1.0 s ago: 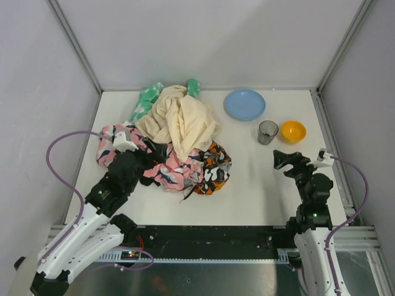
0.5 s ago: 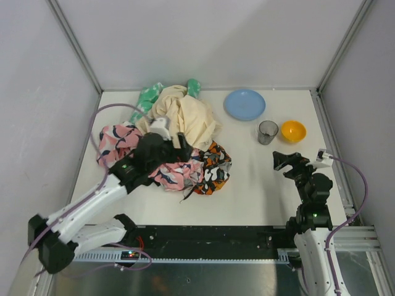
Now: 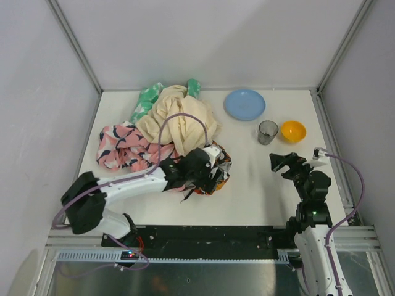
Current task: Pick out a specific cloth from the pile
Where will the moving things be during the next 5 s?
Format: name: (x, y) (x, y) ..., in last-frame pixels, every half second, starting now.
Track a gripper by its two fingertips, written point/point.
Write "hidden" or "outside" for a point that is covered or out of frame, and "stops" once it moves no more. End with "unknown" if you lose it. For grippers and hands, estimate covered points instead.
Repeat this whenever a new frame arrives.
black cloth: (170, 162) (170, 162) (172, 158) (174, 154) (176, 151) (175, 151) (175, 152) (197, 155) (232, 159) (267, 164) (276, 181)
cream cloth: (180, 120) (177, 118) (177, 108) (176, 97) (176, 87) (176, 86) (176, 86) (174, 87) (172, 89) (169, 91) (169, 91)
pink patterned cloth: (150, 158) (144, 155) (141, 154) (136, 152) (132, 150) (132, 151) (132, 151) (133, 153) (135, 155) (137, 157) (136, 159)
green and white cloth: (159, 100) (158, 99) (164, 100) (171, 101) (178, 102) (177, 102) (176, 102) (167, 105) (152, 110) (138, 116) (134, 117)
black, orange and white spotted cloth: (212, 168) (209, 163) (193, 146) (175, 128) (157, 110) (157, 111) (157, 111) (162, 115) (168, 119) (175, 124) (176, 125)
orange camouflage cloth: hidden (207, 175) (204, 170) (201, 164) (198, 157) (197, 157) (197, 157) (198, 159) (198, 162) (198, 166) (198, 166)
left gripper: (210, 191)/(222, 176) (214, 172)/(221, 167) (193, 151)/(199, 145) (170, 128)/(174, 122) (147, 106)/(149, 99) (146, 107)/(149, 100) (146, 109)/(149, 102) (152, 117)/(156, 110) (160, 128)/(166, 120) (169, 139)/(176, 131) (181, 145)/(191, 140)
right gripper: (273, 171)/(270, 154) (272, 172)/(268, 155) (256, 169)/(251, 153) (237, 164)/(230, 152) (219, 160)/(209, 150) (197, 153)/(190, 144) (179, 149)/(176, 141) (198, 152)/(197, 146) (235, 158)/(235, 153) (271, 165)/(272, 159) (280, 184)/(281, 176)

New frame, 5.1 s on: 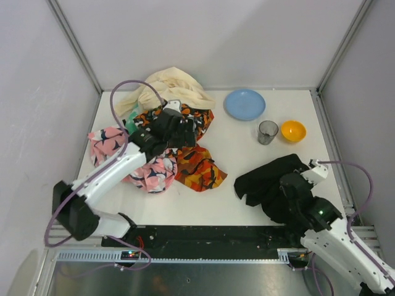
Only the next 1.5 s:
left gripper: (185, 147)/(194, 142) (178, 161)/(185, 149) (169, 164)/(176, 150) (163, 162)/(168, 148)
right gripper: (280, 190)/(280, 181) (276, 175)/(283, 163) (278, 164)/(283, 148) (278, 156)/(282, 138)

